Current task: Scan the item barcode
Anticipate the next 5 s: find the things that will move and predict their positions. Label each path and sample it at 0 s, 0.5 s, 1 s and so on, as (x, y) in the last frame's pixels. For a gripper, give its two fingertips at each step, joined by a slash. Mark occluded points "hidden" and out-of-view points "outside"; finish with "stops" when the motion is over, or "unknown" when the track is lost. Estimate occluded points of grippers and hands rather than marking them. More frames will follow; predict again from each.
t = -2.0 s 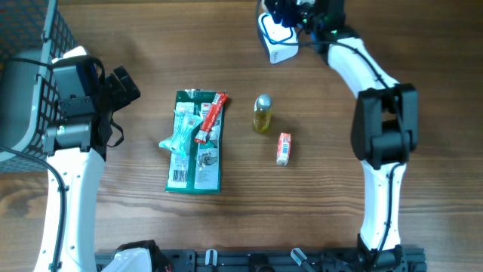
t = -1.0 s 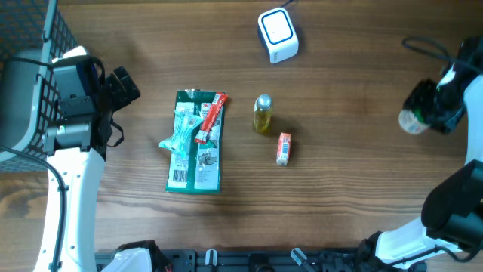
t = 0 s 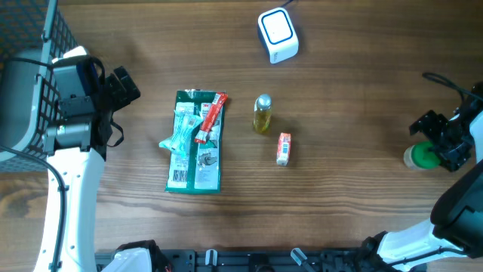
white jar with green lid: (421, 156) (420, 157) (420, 158) (420, 158) (420, 158) (416, 155) (413, 150) (414, 152) (416, 150) (419, 146) (421, 144)
robot's right gripper: (413, 134)/(439, 161) (437, 113)/(467, 143) (432, 120)/(466, 147) (410, 138)/(447, 152) (405, 146)/(437, 157) (411, 139)/(432, 152) (416, 127)/(436, 158) (410, 137)/(432, 151) (420, 133)/(436, 153) (423, 125)/(441, 157) (421, 103)/(451, 130)

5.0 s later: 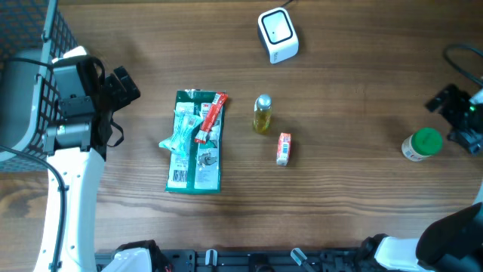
small red and white tissue pack: (284, 149) (284, 149) (284, 149) (284, 149) (284, 149) (284, 149) (287, 150) (290, 151) (293, 153) (331, 151) (337, 155)
robot's right gripper: (421, 103)/(451, 130) (293, 100)/(326, 107) (267, 133)/(292, 138) (275, 141)/(293, 146) (276, 143)/(293, 148) (277, 144)/(292, 149) (278, 144)/(291, 148) (278, 146)/(291, 150) (292, 149)/(298, 150) (335, 146)/(342, 146) (325, 149)/(343, 151)

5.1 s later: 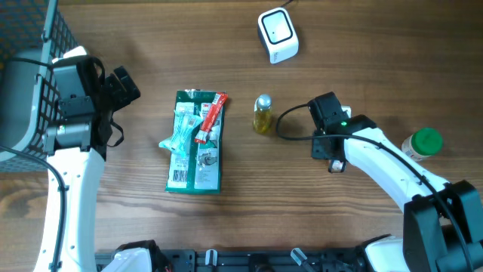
small red and white tissue pack: (337, 156) (324, 155) (324, 154) (323, 154) (322, 155) (321, 155) (321, 155) (321, 155) (320, 155) (320, 155) (300, 140)
robot's right gripper: (321, 147)/(339, 149) (315, 153)/(333, 156) (333, 149)/(339, 151) (329, 155)/(334, 156) (328, 154)/(330, 155) (323, 152)/(335, 155) (325, 152)/(332, 154) (327, 152)/(334, 155) (326, 155)/(331, 157) (326, 156)/(330, 158) (308, 139)/(308, 139)

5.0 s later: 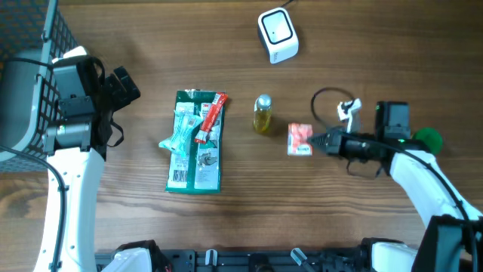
small red and white tissue pack: (300, 140) (299, 136) (306, 141) (306, 143) (306, 140) (301, 129) (313, 106) (329, 79) (339, 63) hidden hidden
robot's right gripper: (308, 139)/(308, 139) (308, 133)/(308, 133) (318, 138)/(318, 137) (318, 139)/(318, 139) (318, 136)/(318, 136) (312, 126)/(312, 126) (318, 148)/(319, 148) (353, 111)/(353, 111) (326, 49)/(327, 49) (296, 20)/(296, 20) (292, 10)/(292, 9)

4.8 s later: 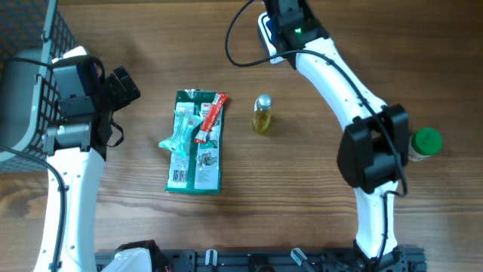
small red and white tissue pack: hidden hidden hidden (350, 50) (374, 125) (381, 138) (384, 138) (384, 138) hidden hidden (384, 138)
robot's right gripper: (294, 10)/(294, 10) (286, 16)/(286, 16) (295, 20)/(295, 20) (373, 60)/(374, 60) (379, 127)/(379, 127) (366, 121)/(389, 126) (342, 133)/(360, 138) (334, 107)/(357, 112) (256, 85)/(293, 87) (245, 103)/(277, 105) (248, 105)/(274, 109)

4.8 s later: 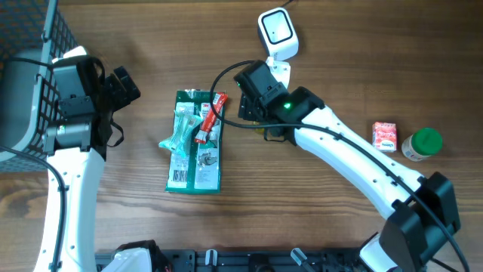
small bottle of yellow liquid: (262, 114) hidden hidden hidden (277, 129) (281, 133) (280, 135) (279, 138) (278, 138) (279, 140) (271, 134)
robot's right gripper: (248, 101)/(275, 105) (253, 107)/(271, 110) (256, 107)/(269, 109) (256, 119)/(270, 113) (277, 120)/(289, 112) (274, 134)/(287, 125) (266, 134)/(292, 120) (269, 135)/(292, 126) (269, 131)/(289, 122) (273, 129)/(285, 126) (279, 106)/(285, 108)

